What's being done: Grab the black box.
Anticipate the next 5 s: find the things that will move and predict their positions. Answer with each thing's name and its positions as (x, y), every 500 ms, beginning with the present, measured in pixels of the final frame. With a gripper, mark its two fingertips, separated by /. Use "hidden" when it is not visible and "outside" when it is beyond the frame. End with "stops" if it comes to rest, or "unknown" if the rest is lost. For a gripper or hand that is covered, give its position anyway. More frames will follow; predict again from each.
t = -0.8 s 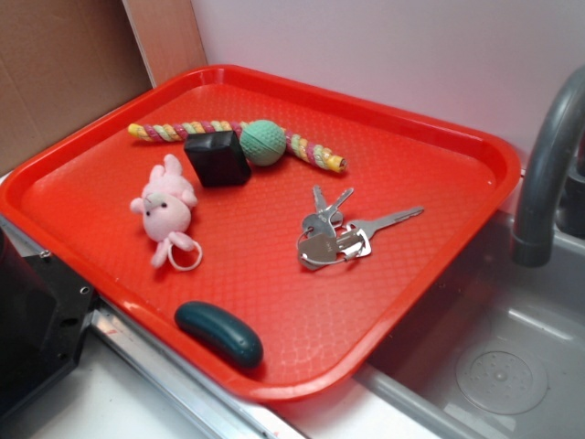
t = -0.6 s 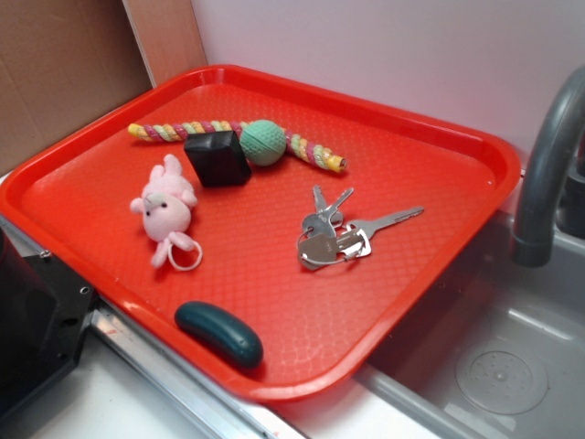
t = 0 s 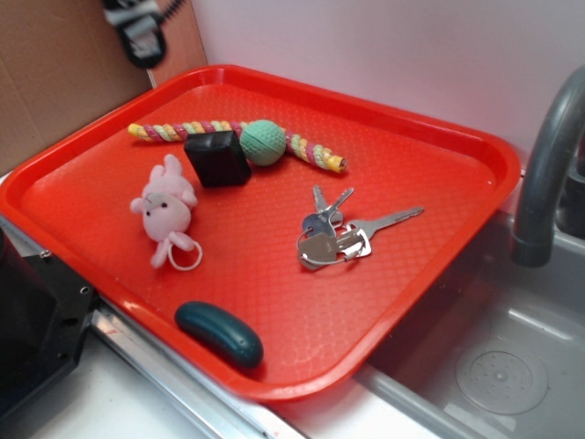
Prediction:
black box: (218, 158) (220, 160) (232, 169) (237, 171) (225, 184) (225, 184) (225, 184) (225, 184) (230, 189) (245, 187) (229, 165)
robot's right gripper: (131, 27)/(151, 55) (203, 110)/(215, 150) (236, 146)/(233, 187) (243, 155)/(236, 192) (206, 142)/(200, 169) (149, 28)/(147, 37) (196, 91)/(212, 110) (201, 127)/(244, 142) (211, 148)/(255, 164) (255, 195)/(297, 205) (247, 169)/(278, 187)

